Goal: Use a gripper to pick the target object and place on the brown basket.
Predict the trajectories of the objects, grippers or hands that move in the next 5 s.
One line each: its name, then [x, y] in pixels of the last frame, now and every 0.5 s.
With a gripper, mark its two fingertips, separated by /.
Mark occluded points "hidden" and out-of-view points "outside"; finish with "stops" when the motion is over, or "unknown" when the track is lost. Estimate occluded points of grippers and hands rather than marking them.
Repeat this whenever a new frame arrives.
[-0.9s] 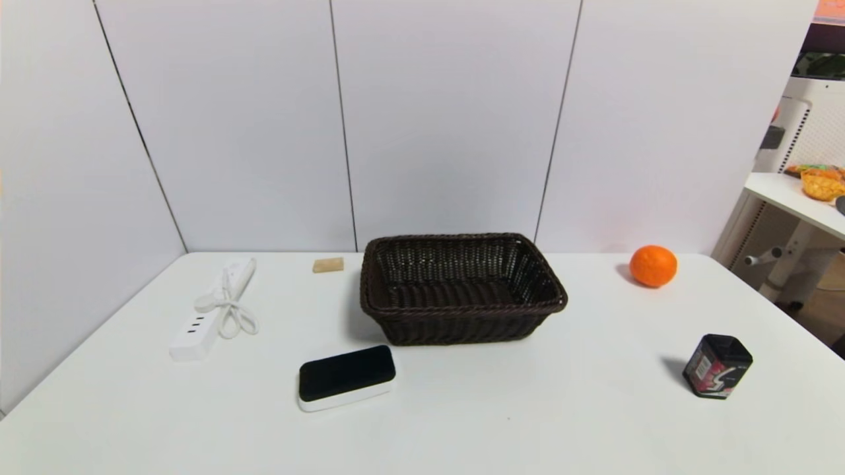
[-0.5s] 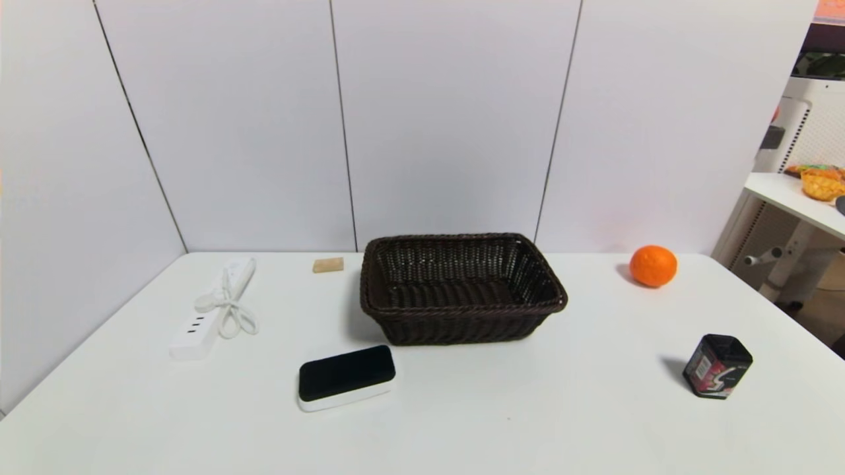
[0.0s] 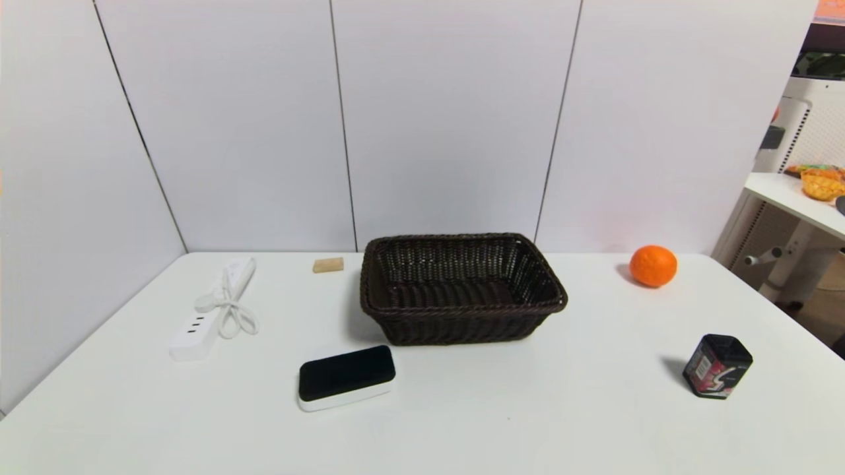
robot's left gripper: outside outside outside [53, 134]/[142, 134] [136, 211]/[204, 212] [176, 258]/[233, 259] [180, 274]/[236, 276] [188, 286]/[242, 287] [192, 294]/[245, 293] [200, 301]/[252, 296] [210, 302]/[240, 299]

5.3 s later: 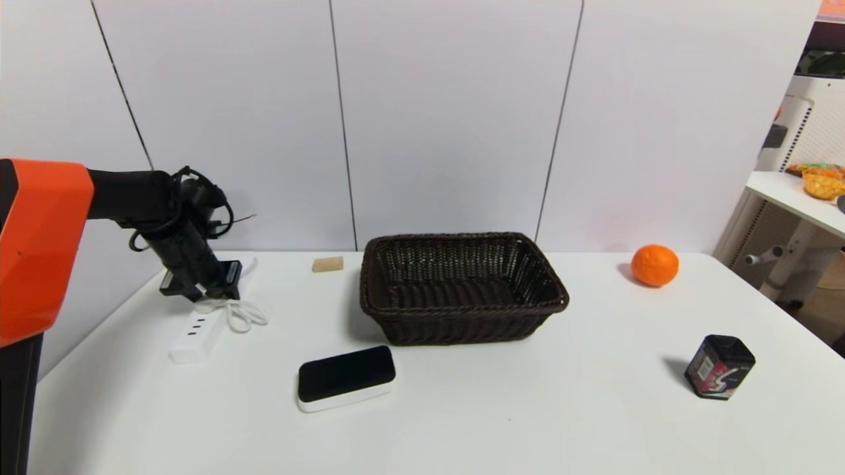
white power strip: [216, 309] [225, 245] [319, 202] [427, 231] [454, 290] stops
robot's left gripper: [210, 298]/[236, 296] [201, 225]/[224, 236] [320, 171]/[337, 193] [436, 213]/[450, 242] [455, 232]/[470, 270] [426, 191]/[448, 243] [207, 57]/[269, 115] [10, 152]/[115, 193] outside/[90, 435] outside outside

